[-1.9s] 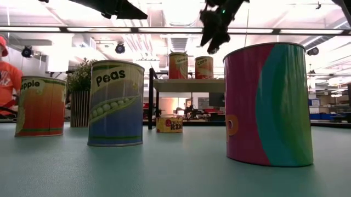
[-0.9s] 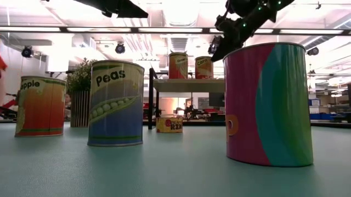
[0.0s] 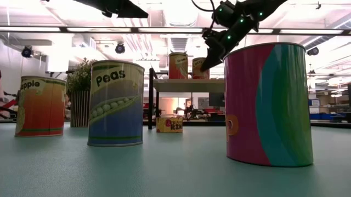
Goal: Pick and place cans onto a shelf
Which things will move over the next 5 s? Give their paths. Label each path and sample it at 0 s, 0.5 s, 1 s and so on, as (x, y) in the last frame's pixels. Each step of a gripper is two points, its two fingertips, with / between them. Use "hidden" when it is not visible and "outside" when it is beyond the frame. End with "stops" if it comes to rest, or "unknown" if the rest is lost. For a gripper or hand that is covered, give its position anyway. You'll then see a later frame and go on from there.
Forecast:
robot's left gripper: (147, 16)/(147, 16) (147, 15)/(147, 15) (147, 15)/(147, 15) (147, 15)/(147, 15) (148, 15)/(148, 15) (148, 15)/(148, 15) (147, 16)/(147, 16) (140, 29)/(140, 29) (100, 52)/(100, 52) (112, 38)/(112, 38) (49, 49)/(49, 49)
robot's right gripper: (201, 69)/(201, 69) (210, 59)/(210, 59) (208, 69)/(208, 69) (204, 69)/(204, 69) (198, 66)/(198, 66) (198, 72)/(198, 72) (200, 70)/(200, 70) (209, 34)/(209, 35) (233, 19)/(233, 19) (252, 34)/(252, 34) (251, 30)/(250, 30)

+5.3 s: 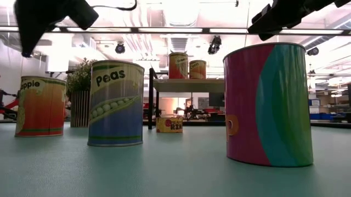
pineapple can: (41, 106) (41, 106) (41, 106) (41, 106) (40, 106) (58, 86) (122, 37) (190, 16) (206, 37) (210, 54) (207, 61)
robot's left gripper: (24, 54)/(24, 53) (39, 67)/(45, 68) (36, 68)/(44, 70) (43, 73)/(48, 73) (42, 86)/(47, 87) (40, 87)/(44, 88) (121, 25)/(131, 11) (181, 10)/(191, 0) (197, 28)/(209, 24) (201, 51)/(212, 50) (200, 51)/(213, 50)
robot's right gripper: (251, 30)/(250, 30) (251, 31)/(251, 31) (251, 31)/(251, 31) (251, 31)/(251, 31) (251, 31)/(251, 31) (251, 31)/(251, 31) (252, 32)/(252, 32) (260, 17)/(259, 17) (270, 15)/(270, 15) stops

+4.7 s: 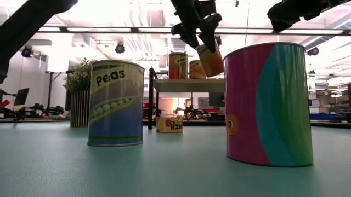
pineapple can: (211, 59) (204, 62) (202, 63) (202, 63) (202, 63) (202, 63) (202, 63) (202, 64) (201, 66) stops
robot's left gripper: (201, 51)/(213, 50) (202, 49)/(215, 49) (202, 1)/(212, 1) outside (136, 1)/outside (112, 2)/outside stops
robot's right gripper: (270, 15)/(270, 15) (270, 15)/(270, 15) (268, 26)/(268, 26) (251, 53)/(251, 53) (228, 42)/(228, 42) (206, 51)/(206, 51) (204, 64)/(204, 64) (206, 65)/(206, 65) (200, 71)/(200, 71) stops

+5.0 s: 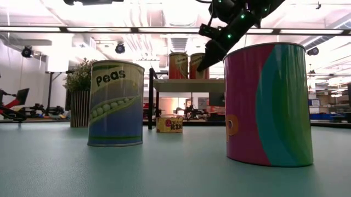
robot's left gripper: (113, 3)/outside (113, 3)/outside (113, 3)/outside (113, 3)/outside (113, 3)/outside (113, 4)/outside (121, 4)/outside (118, 11)/(129, 9) (112, 18)/(125, 18) (123, 3)/outside outside
robot's right gripper: (198, 70)/(198, 70) (196, 63)/(197, 63) (202, 44)/(202, 44) (201, 38)/(201, 38) (203, 7)/(203, 7) outside (242, 22)/(242, 22) (238, 46)/(238, 46) (229, 17)/(229, 17) outside (277, 21)/(277, 22)

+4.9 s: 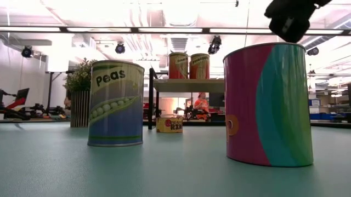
pale green can: hidden hidden hidden hidden hidden hidden hidden (241, 49) (231, 58) (224, 68) (220, 73)
robot's right gripper: (271, 12)/(271, 13) (279, 40)/(278, 40) (277, 53)/(276, 53) (276, 52)/(268, 59) (282, 81)/(266, 85) (273, 96)/(262, 97) (261, 64)/(255, 71) (231, 29)/(238, 36) (229, 52)/(238, 54) (221, 66)/(229, 66) (215, 68)/(223, 68)

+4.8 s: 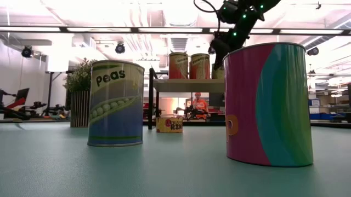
magenta, teal and green can: (268, 105) (268, 105) (268, 105) (268, 105) (268, 105) (268, 105) (268, 105) (268, 105) (268, 104) (256, 80) (235, 40)
robot's right gripper: (216, 68)/(224, 68) (215, 68)/(224, 69) (215, 64)/(224, 64) (219, 26)/(226, 33) outside/(240, 14) outside/(265, 11) (306, 3)/(257, 40) (304, 27)/(255, 57) (293, 50)/(250, 72) (287, 52)/(253, 72) (242, 12)/(236, 31)

